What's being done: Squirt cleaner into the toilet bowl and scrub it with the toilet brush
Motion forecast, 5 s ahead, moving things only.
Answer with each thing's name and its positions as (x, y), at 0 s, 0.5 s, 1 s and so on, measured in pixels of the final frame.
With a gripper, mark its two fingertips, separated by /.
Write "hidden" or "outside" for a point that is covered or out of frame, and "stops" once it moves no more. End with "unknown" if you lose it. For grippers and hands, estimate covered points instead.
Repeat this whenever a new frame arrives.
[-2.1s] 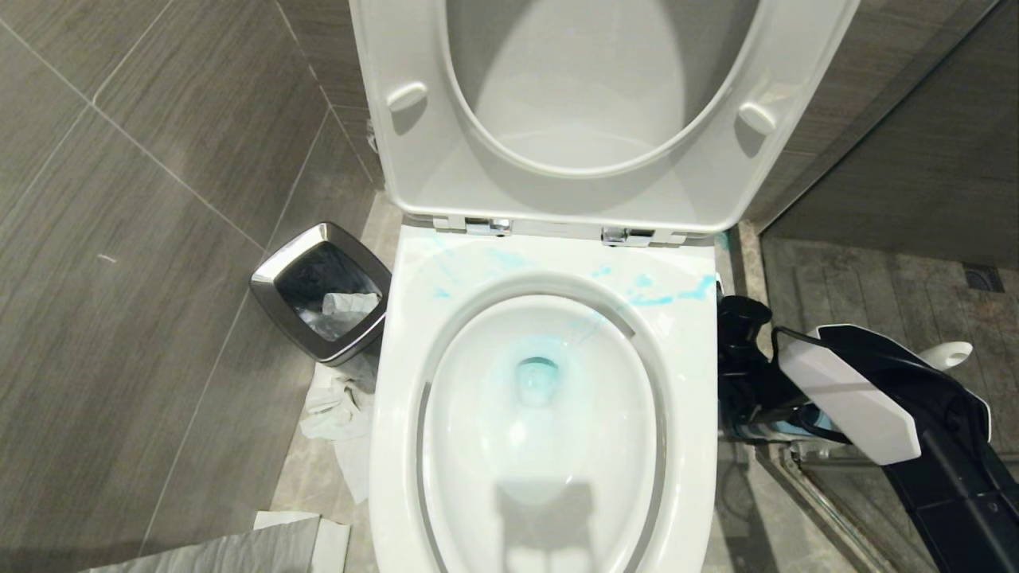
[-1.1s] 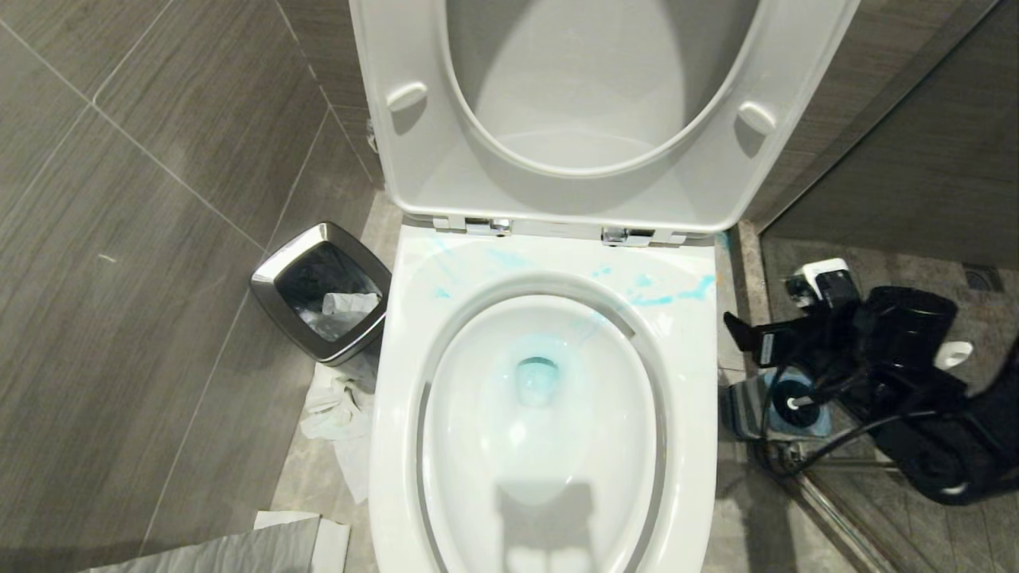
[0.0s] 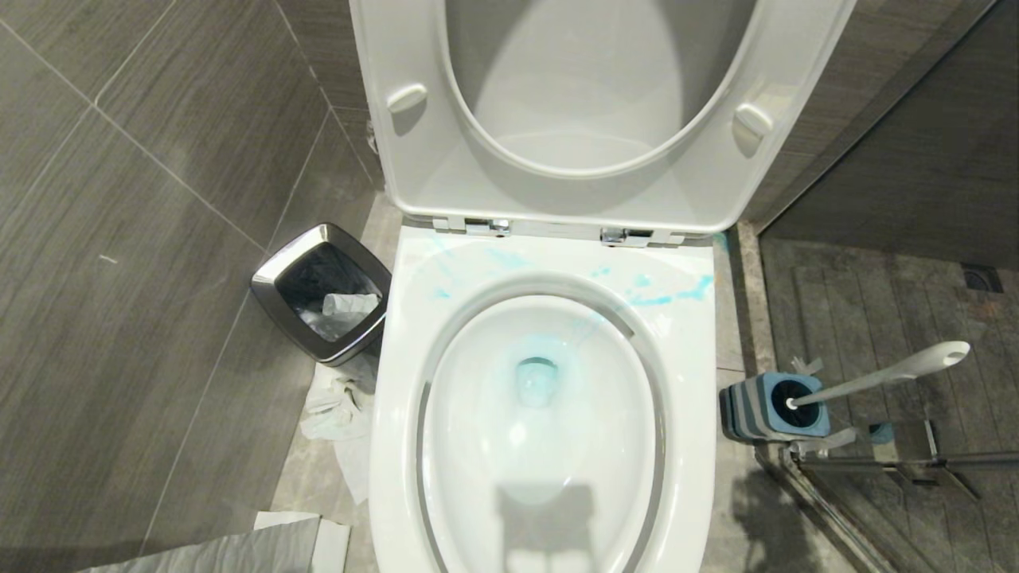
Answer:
robot's right gripper: outside (957, 466)/outside (901, 500)/(1014, 506) (885, 492)/(994, 495) (869, 471)/(973, 479) (863, 477)/(965, 487) (864, 485)/(966, 495) (888, 474)/(946, 480) (915, 471)/(916, 471) (882, 420)/(937, 426) (858, 401)/(936, 410)

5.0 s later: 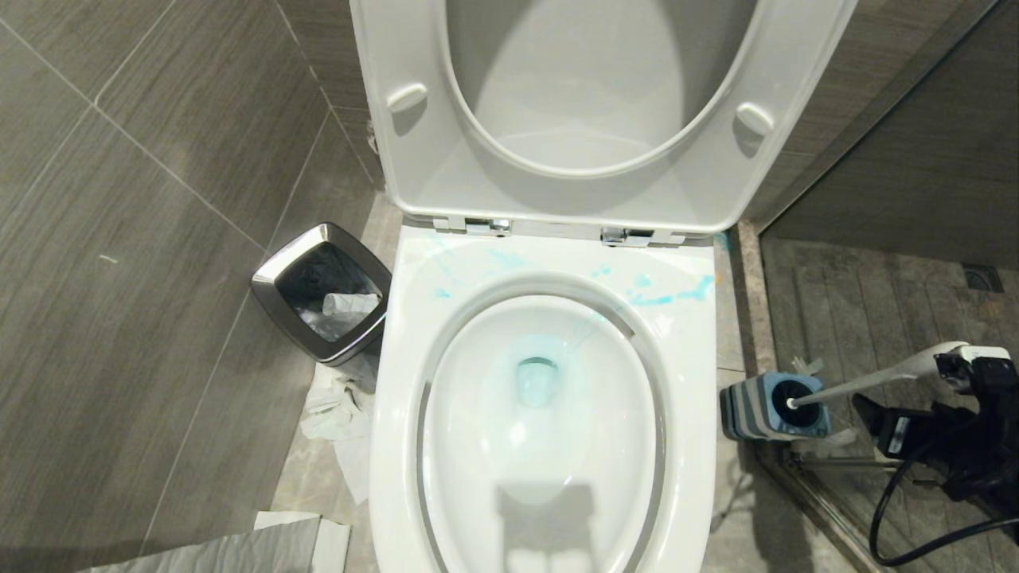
white toilet brush with black bristles: (871, 379) (869, 379) (864, 372) (856, 355) (872, 364) (899, 378) (909, 376) (917, 372) (914, 345) (908, 330) (913, 334)
robot's right gripper: (858, 401)/(936, 410) (842, 368)/(927, 373) (854, 362)/(902, 364) (873, 342)/(884, 343) (893, 356)/(906, 357) (931, 371)/(945, 371) (955, 359)/(970, 360) (959, 359)/(975, 359) (959, 326)/(974, 327) (969, 293)/(983, 293) (982, 295)/(997, 295)

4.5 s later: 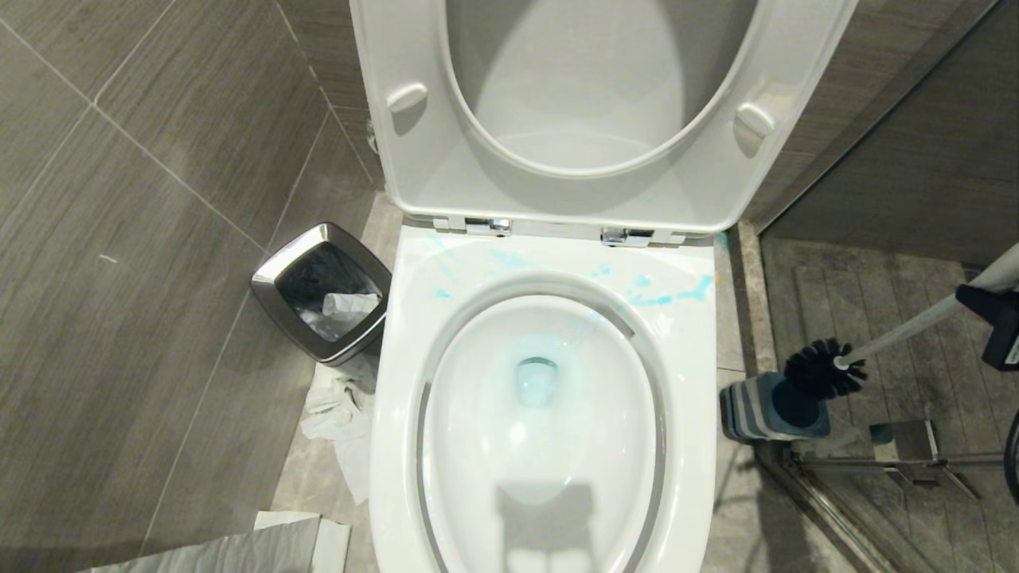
white toilet brush with black bristles: (908, 329) (913, 334) (918, 339) (923, 342) (885, 297) (775, 211) (653, 232) (572, 318) (541, 357) (537, 375) (541, 343)
robot's right gripper: (970, 293)/(984, 293) (984, 294)/(999, 294) outside outside outside (833, 139)/(848, 138) (663, 179)/(676, 178) (578, 274)/(589, 272) (532, 322)/(542, 320) (531, 345)/(540, 343) (546, 305)/(555, 303)

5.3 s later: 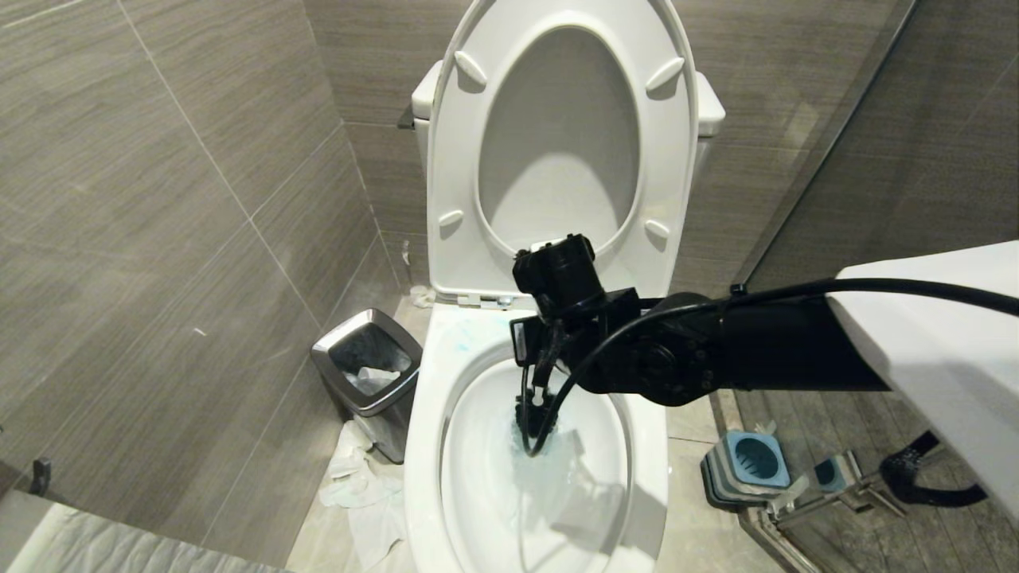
white toilet brush with black bristles: (541, 353) (535, 371) (547, 351) (536, 350) (517, 357) (530, 388) (562, 382) (546, 348) (554, 349) (564, 353) (561, 343)
robot's right gripper: (540, 324)/(550, 322) (528, 343)/(537, 341) (545, 321)/(555, 319) (548, 319)/(557, 317) (518, 326)/(527, 324) (512, 372)/(523, 369) (563, 357)/(574, 355) (551, 323)/(561, 322) (503, 349)/(514, 347) (556, 373)/(567, 370) (561, 318)/(572, 316)

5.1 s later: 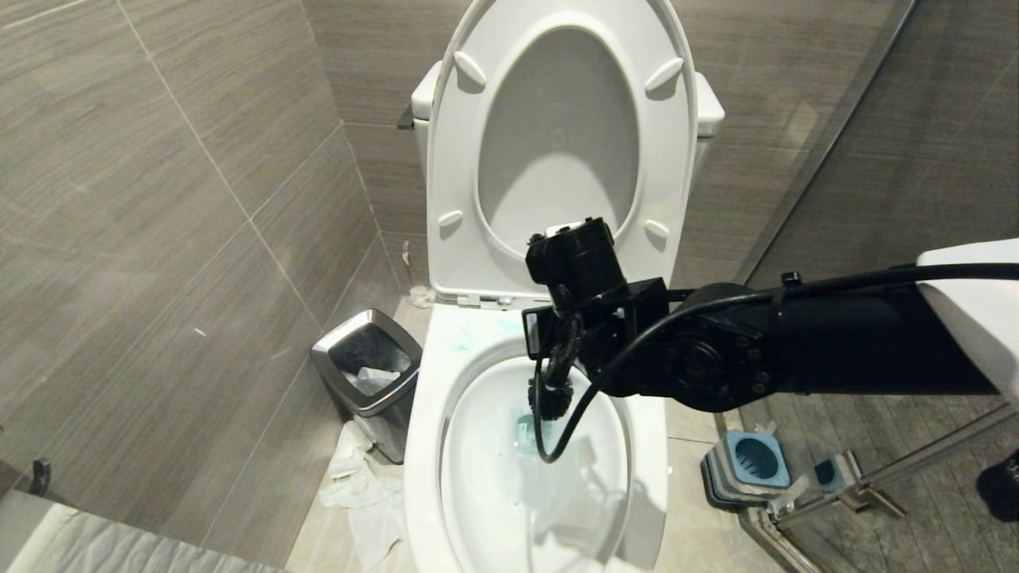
white toilet brush with black bristles: (556, 336) (525, 359) (519, 392) (515, 385) (511, 379) (508, 372) (510, 365) (512, 359) (525, 341) (560, 307) (605, 274)
robot's right gripper: (554, 314)/(564, 312) (529, 334)/(539, 332) (527, 377)/(536, 375) (518, 343)/(529, 341) (514, 365)/(524, 363) (513, 344)/(523, 342) (529, 338)/(540, 336) (521, 357)/(531, 355) (532, 313)/(544, 311) (563, 273)/(578, 272) (605, 261)/(620, 259)

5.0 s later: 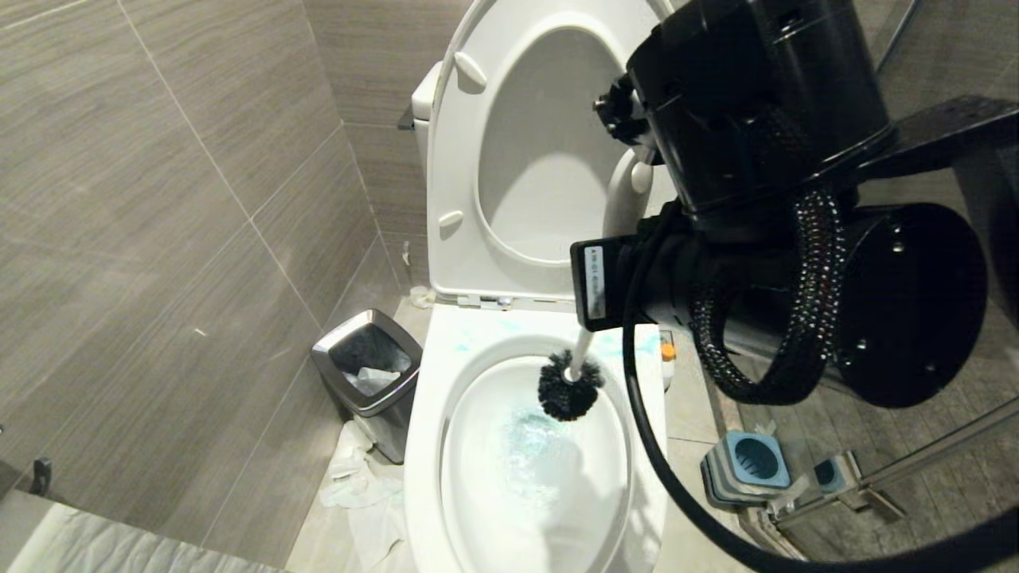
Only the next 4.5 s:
white toilet brush with black bristles: (605, 274) (704, 274) (803, 275) (874, 287) (833, 344) (818, 381) (807, 402) (799, 416) (798, 424) (793, 425)
robot's right gripper: (605, 261)/(620, 259) (718, 217)/(734, 216) (849, 211)/(865, 212) (894, 250)/(908, 251) (848, 317)/(860, 317) (835, 362)/(846, 363) (829, 385)/(839, 387) (814, 399)/(823, 401) (810, 412)/(819, 413) (787, 406)/(832, 411)

